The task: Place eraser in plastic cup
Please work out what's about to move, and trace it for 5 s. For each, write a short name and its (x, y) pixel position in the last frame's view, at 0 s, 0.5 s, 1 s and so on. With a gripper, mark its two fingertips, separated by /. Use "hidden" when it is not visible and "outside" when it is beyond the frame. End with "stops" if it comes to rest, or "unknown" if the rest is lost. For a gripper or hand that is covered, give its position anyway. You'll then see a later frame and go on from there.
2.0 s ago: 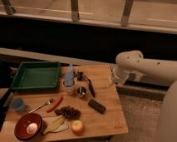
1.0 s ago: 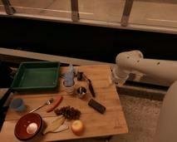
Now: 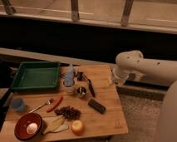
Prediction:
robot's right gripper: (108, 86)/(121, 85) (107, 87)/(120, 84) (97, 89)/(108, 84) (90, 97)/(100, 89) (87, 100)/(96, 91) (86, 100)/(95, 91) (87, 101)/(96, 92) (89, 103)/(98, 94) (88, 104)/(96, 96) (89, 105)/(97, 96) (89, 106)/(97, 97)

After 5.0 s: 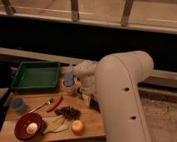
black rectangular eraser: (97, 106) (97, 106) (97, 106) (97, 106) (97, 107) (97, 107) (97, 108) (97, 108) (97, 108) (98, 104) (96, 93)
robot's right gripper: (89, 106)/(97, 97) (88, 106)/(96, 97) (87, 105)/(96, 96) (86, 106)/(94, 97) (85, 106)/(93, 98) (89, 105)/(97, 97) (90, 105)/(99, 97) (88, 106)/(96, 99) (90, 104)/(93, 101) (92, 100)/(93, 99) (92, 89)/(93, 88)

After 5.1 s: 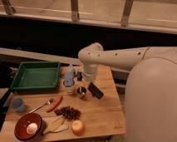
black rectangular eraser: (96, 91) (82, 77) (67, 65) (51, 63) (50, 64) (48, 67) (40, 72) (33, 74) (26, 77) (20, 81) (14, 85)
robot's right gripper: (91, 86)/(92, 85) (77, 72)/(78, 71) (62, 60)/(63, 59) (45, 58)/(45, 57) (45, 58)/(45, 57) (42, 63)/(42, 62) (35, 66)/(36, 65) (25, 68)/(25, 67) (16, 73)/(16, 72) (14, 74)/(15, 73) (5, 80)/(5, 79)

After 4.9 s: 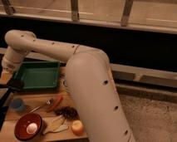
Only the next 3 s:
black rectangular eraser: (15, 84) (12, 87) (9, 89) (6, 93) (6, 97) (7, 101) (8, 103)
robot's right gripper: (7, 79)/(7, 78) outside outside outside outside outside (0, 98)/(0, 97)

